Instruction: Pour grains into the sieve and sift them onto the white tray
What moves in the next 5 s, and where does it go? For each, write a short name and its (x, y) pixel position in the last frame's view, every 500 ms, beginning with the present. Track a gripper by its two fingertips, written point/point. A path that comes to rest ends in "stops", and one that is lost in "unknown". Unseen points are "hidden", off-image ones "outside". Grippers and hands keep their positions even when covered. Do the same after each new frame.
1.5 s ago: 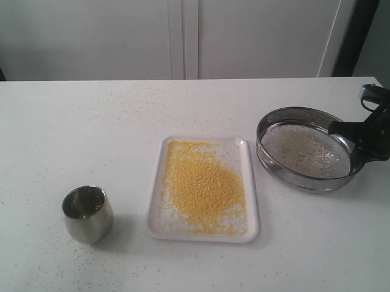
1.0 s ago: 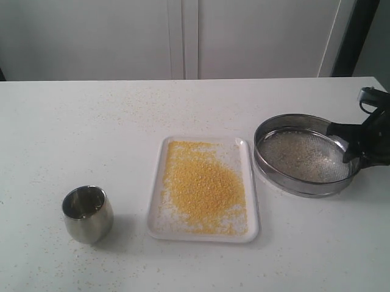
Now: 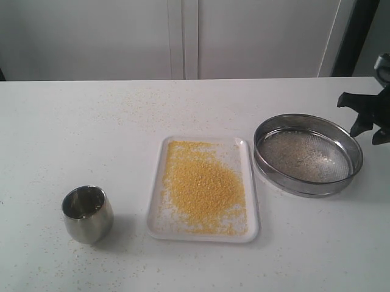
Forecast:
robot's right gripper: (351, 134)/(373, 142) (346, 119)/(346, 119) (314, 109)/(314, 109) (330, 61)/(330, 61) (355, 38)/(355, 38) outside outside outside outside stops

